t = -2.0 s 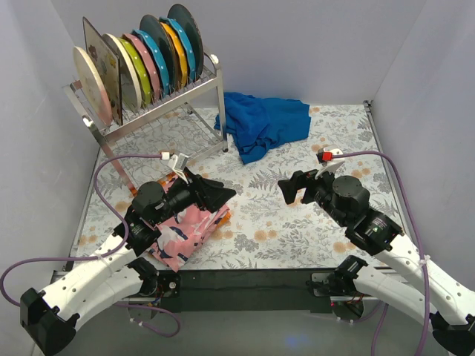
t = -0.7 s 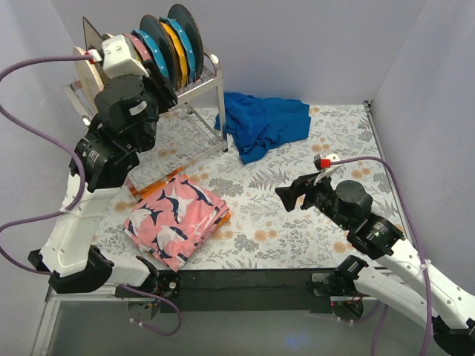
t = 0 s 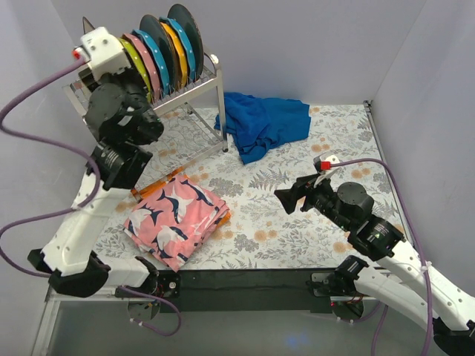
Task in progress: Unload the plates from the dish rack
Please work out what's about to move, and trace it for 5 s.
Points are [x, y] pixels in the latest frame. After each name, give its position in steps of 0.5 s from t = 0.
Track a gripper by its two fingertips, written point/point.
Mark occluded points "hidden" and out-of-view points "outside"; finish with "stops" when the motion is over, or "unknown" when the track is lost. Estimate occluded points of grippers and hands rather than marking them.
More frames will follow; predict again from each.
round cream and pink plate: hidden [92, 86] hidden hidden hidden hidden hidden hidden [77, 55] [90, 43] [103, 31]
robot's left gripper: [100, 74]/[117, 65] [96, 70]/[113, 61] [83, 87]/[98, 78] [92, 97]/[103, 91] [95, 96]/[100, 94] [94, 93]/[98, 91] [93, 82]/[97, 80] [88, 74]/[93, 72] [80, 69]/[85, 66] [72, 47]/[78, 45] [90, 32]/[97, 33]

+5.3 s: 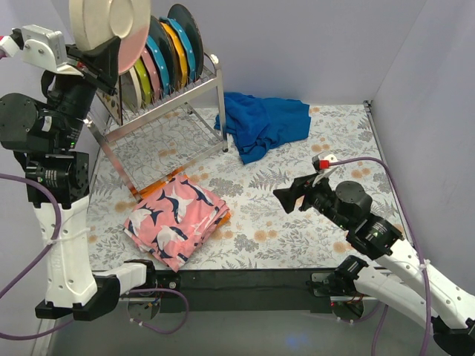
round cream and pink plate: [110, 24] [158, 32] [197, 68] [235, 110] [272, 153] [279, 172] [277, 180] [275, 182] [274, 182] [276, 179] [302, 165]
robot's left gripper: [111, 32]/[117, 34] [151, 48]/[156, 50] [244, 85]/[248, 89] [279, 155]/[282, 159] [274, 167]/[276, 170] [274, 185]/[274, 187] [270, 186]/[270, 188] [271, 188]/[271, 190] [269, 190]/[270, 194] [270, 192]/[276, 203] [278, 198]/[294, 215]
robot's right gripper: [274, 190]/[293, 179] [281, 182]/[301, 175] [286, 180]/[308, 176] [313, 175]/[332, 176] [313, 171]/[330, 176] [300, 167]/[318, 175] [299, 166]/[320, 174] [292, 173]/[303, 178] [293, 174]/[294, 175] [294, 169]/[295, 170] [323, 150]/[323, 151]

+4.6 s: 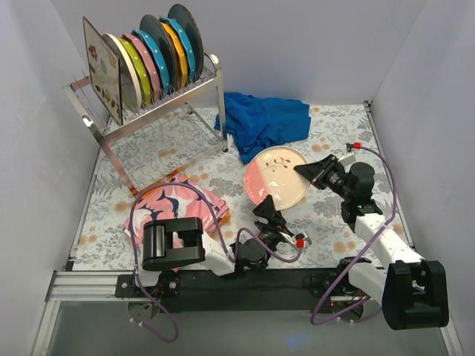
round cream and pink plate: [277, 178] [312, 159] [339, 145] [347, 138] [344, 133] [340, 137] [339, 140] stops
robot's left gripper: [271, 195]/[279, 206] [277, 197]/[293, 215] [253, 201]/[268, 214] [253, 201]/[268, 214] [252, 201]/[268, 214] [251, 200]/[267, 212] [250, 199]/[267, 212] [249, 199]/[266, 211] [248, 198]/[265, 210] [243, 192]/[261, 203] [231, 146]/[253, 151]
robot's right gripper: [296, 166]/[297, 167] [336, 147]/[337, 148] [363, 146]/[363, 147] [366, 139]/[366, 140] [361, 135]/[361, 137] [356, 144]/[356, 150] [357, 150]/[359, 157] [355, 152]/[357, 158] [356, 151]/[358, 157] [337, 157]/[342, 162] [291, 178]/[297, 180]

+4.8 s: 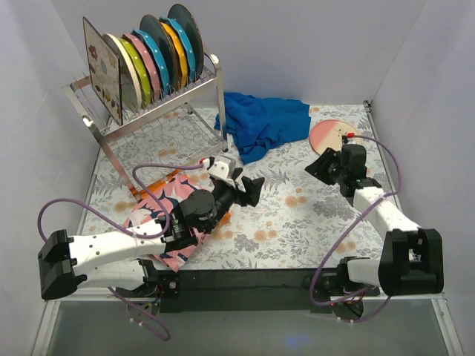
robot's left gripper: [242, 168]/[263, 176] [200, 111]/[225, 110] [151, 82]/[175, 76] [117, 76]/[140, 69] [116, 76]/[135, 71] [113, 79]/[131, 74] [107, 80]/[126, 74] [105, 92]/[129, 86] [106, 87]/[125, 84] stops
robot's right gripper: [307, 168]/[313, 172] [279, 187]/[285, 188] [279, 184]/[285, 184] [281, 182]/[287, 182] [282, 180]/[288, 180] [284, 179]/[290, 178] stops

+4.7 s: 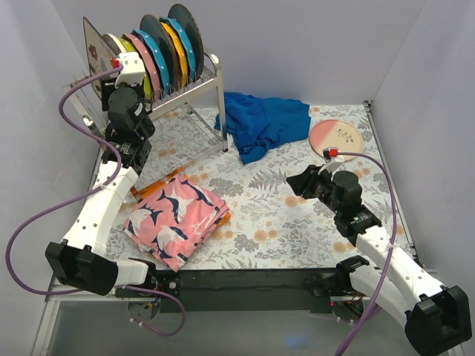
square floral plate: [104, 71] [104, 71] [104, 71] [104, 71] [104, 71] [106, 68] [108, 63] [108, 59] [108, 58] [109, 57] [110, 63]
robot's left gripper: [105, 86]/[123, 84] [103, 84]/[122, 82] [112, 83]/[119, 82] [113, 83]/[119, 82] [112, 80]/[119, 80] [113, 78]/[120, 78] [115, 76]/[122, 76] [115, 74]/[122, 74] [115, 74]/[122, 74] [115, 73]/[122, 74] [118, 86]/[125, 86]

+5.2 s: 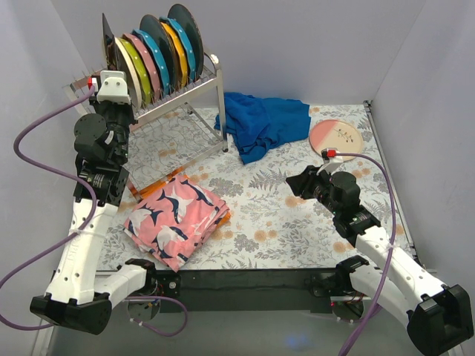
square floral plate: [111, 65] [111, 64] [112, 62] [113, 61] [106, 52] [95, 37] [104, 31] [124, 33] [133, 32] [156, 23] [258, 39]
robot's left gripper: [118, 87]/[124, 87] [117, 86]/[124, 86] [116, 82]/[123, 82] [115, 83]/[122, 84] [108, 77]/[115, 78] [93, 61]/[101, 62] [104, 61]/[112, 63] [118, 57]/[126, 60] [128, 50]/[135, 54] [148, 32]/[155, 38] [237, 48]/[242, 55]

